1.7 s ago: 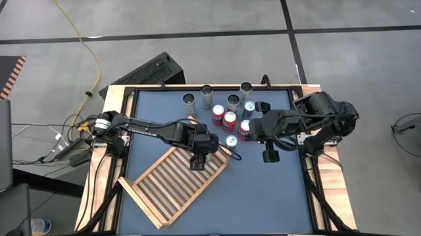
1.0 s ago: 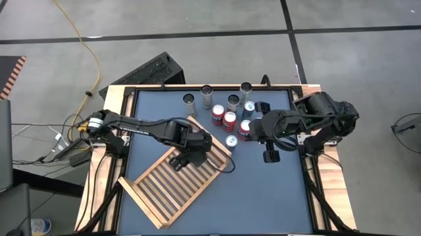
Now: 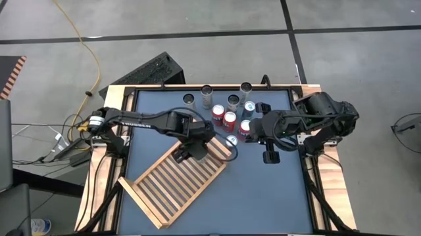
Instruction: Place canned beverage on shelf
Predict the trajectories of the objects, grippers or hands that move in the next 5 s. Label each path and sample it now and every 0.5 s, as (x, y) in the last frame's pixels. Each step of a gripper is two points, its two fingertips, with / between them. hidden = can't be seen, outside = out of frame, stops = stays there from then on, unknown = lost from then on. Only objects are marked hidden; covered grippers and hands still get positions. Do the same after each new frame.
robot's left gripper: (205, 147)/(196, 155) (206, 144)/(197, 152) (204, 145)/(196, 153) (204, 144)/(195, 152) (204, 144)/(195, 153) (204, 142)/(195, 152) (203, 141)/(195, 152) (204, 141)/(195, 152) (198, 128)/(193, 143) (172, 113)/(175, 130) (163, 113)/(166, 131)
robot's right gripper: (247, 140)/(247, 140) (247, 140)/(247, 140) (247, 139)/(247, 139) (247, 139)/(247, 139) (247, 139)/(247, 139) (247, 139)/(247, 139) (247, 139)/(247, 139) (247, 139)/(247, 139) (238, 139)/(238, 139) (216, 143)/(216, 143) (207, 159)/(207, 159)

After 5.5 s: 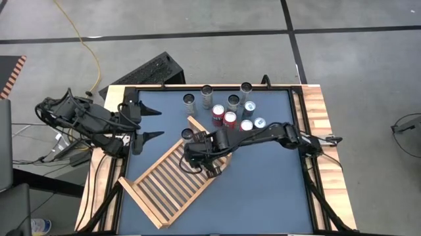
robot's left gripper: (163, 114)/(165, 131) (163, 114)/(165, 131) (162, 111)/(165, 129) (162, 110)/(165, 128) (162, 110)/(165, 127) (161, 110)/(165, 127) (161, 109)/(165, 127) (161, 108)/(166, 125) (161, 109)/(166, 125) (164, 110)/(170, 125) (165, 109)/(172, 123)
robot's right gripper: (201, 157)/(201, 157) (197, 154)/(197, 154) (195, 154)/(195, 154) (204, 156)/(204, 156) (205, 156)/(205, 156) (202, 152)/(202, 152) (206, 153)/(206, 153) (223, 120)/(223, 120) (246, 88)/(249, 76) (236, 97)/(236, 83) (228, 102)/(228, 89)

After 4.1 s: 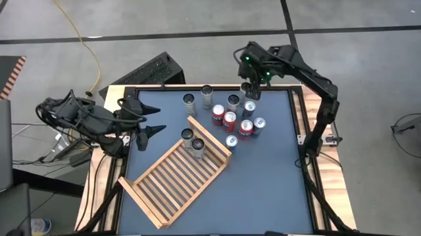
slim silver can with black top: (233, 105) (233, 105) (233, 105) (233, 105) (233, 105) (233, 105) (230, 95) (223, 116) (216, 138) (209, 159) hidden
robot's right gripper: (246, 89)/(249, 75) (234, 98)/(235, 84) (228, 104)/(228, 90) (230, 108)/(229, 96) (232, 106)/(232, 98) (231, 104)/(233, 96) (229, 93)/(232, 85) (221, 115)/(223, 105) (221, 146)/(222, 134) (214, 160)/(217, 150) (212, 164)/(214, 155)

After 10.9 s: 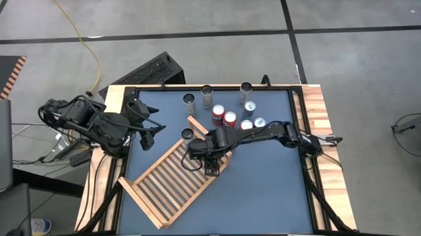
slim silver can with black top: (245, 94) (245, 94) (245, 94) (245, 94) (245, 94) (245, 94) (245, 94) (244, 93) (242, 92) (235, 89) (223, 101)
robot's left gripper: (160, 111)/(166, 126) (160, 110)/(166, 126) (161, 112)/(167, 127) (163, 109)/(170, 123) (164, 107)/(172, 120) stops
robot's right gripper: (210, 164)/(212, 149) (211, 156)/(213, 141) (218, 138)/(221, 123) (234, 92)/(243, 80) (241, 81)/(250, 72) (241, 90)/(250, 82) (242, 95)/(250, 87) (243, 94)/(246, 89) (243, 96)/(242, 89) (242, 84)/(242, 78) (248, 92)/(248, 89)

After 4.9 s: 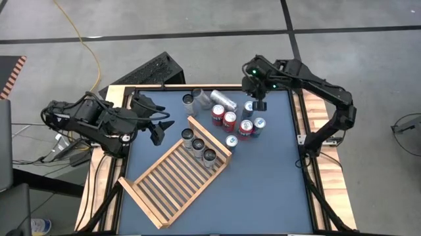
slim silver can with black top: (224, 101) (223, 100) (222, 100) (222, 100) (223, 100) (223, 101) (224, 100) (224, 100) (224, 93) (224, 84) (223, 73)
slim silver can with black top: (202, 99) (190, 100) (185, 100) stops
robot's left gripper: (167, 108)/(175, 121) (167, 108)/(175, 121) (170, 110)/(179, 122) (173, 112)/(182, 123) (172, 111)/(182, 122) (172, 111)/(182, 122) (172, 111)/(182, 122) (172, 111)/(182, 122) (172, 109)/(182, 119) (172, 108)/(181, 119) (178, 103)/(186, 115)
robot's right gripper: (248, 93)/(248, 89) (242, 93)/(244, 83) (221, 81)/(227, 72) (216, 98)/(221, 92) (219, 103)/(224, 97) (222, 100)/(223, 99) (226, 94)/(226, 94) (218, 98)/(224, 91) (223, 108)/(228, 102) (223, 103)/(226, 99) (221, 79)/(225, 74)

